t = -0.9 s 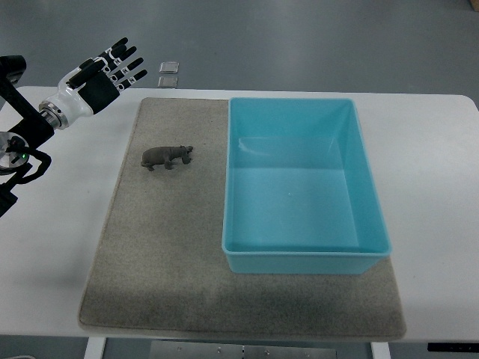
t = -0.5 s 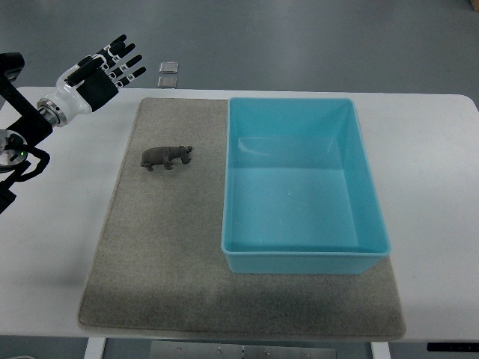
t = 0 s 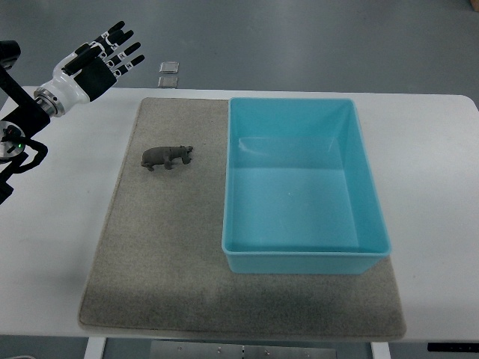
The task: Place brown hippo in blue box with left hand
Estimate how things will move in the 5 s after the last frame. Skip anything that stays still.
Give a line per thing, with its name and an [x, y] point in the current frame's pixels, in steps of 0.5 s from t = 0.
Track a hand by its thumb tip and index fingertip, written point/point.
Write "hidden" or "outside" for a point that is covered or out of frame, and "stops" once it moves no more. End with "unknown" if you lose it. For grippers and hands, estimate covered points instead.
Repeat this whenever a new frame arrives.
black and white robot hand: [123, 33]/[123, 22] [153, 78]/[148, 42] [143, 110]/[145, 59] [130, 137]/[143, 82] [142, 162]/[164, 111] [151, 172]/[176, 123] [154, 171]/[178, 128] [155, 170]/[176, 136] [157, 168]/[174, 143] [159, 167]/[173, 148] [159, 164]/[173, 147]

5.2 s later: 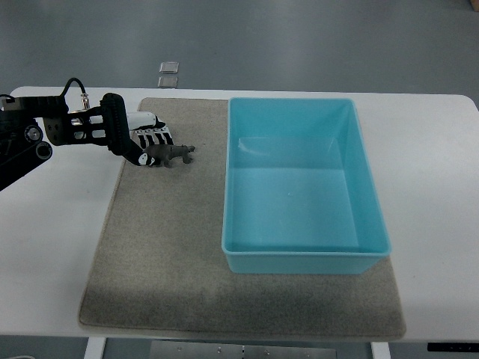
brown toy hippo: [168, 154] [166, 152] [168, 127] [196, 101] [252, 110] [290, 147] [291, 160] [290, 166] stops
black and white robot hand: [159, 163]/[173, 146] [159, 161]/[171, 144] [160, 138]/[173, 120] [187, 111]/[202, 92] [241, 119]/[259, 101] [278, 155]/[296, 140] [280, 166]/[305, 139] [286, 133]/[314, 74] [256, 73]/[264, 17] [188, 36]/[182, 7] [149, 36]/[145, 19]

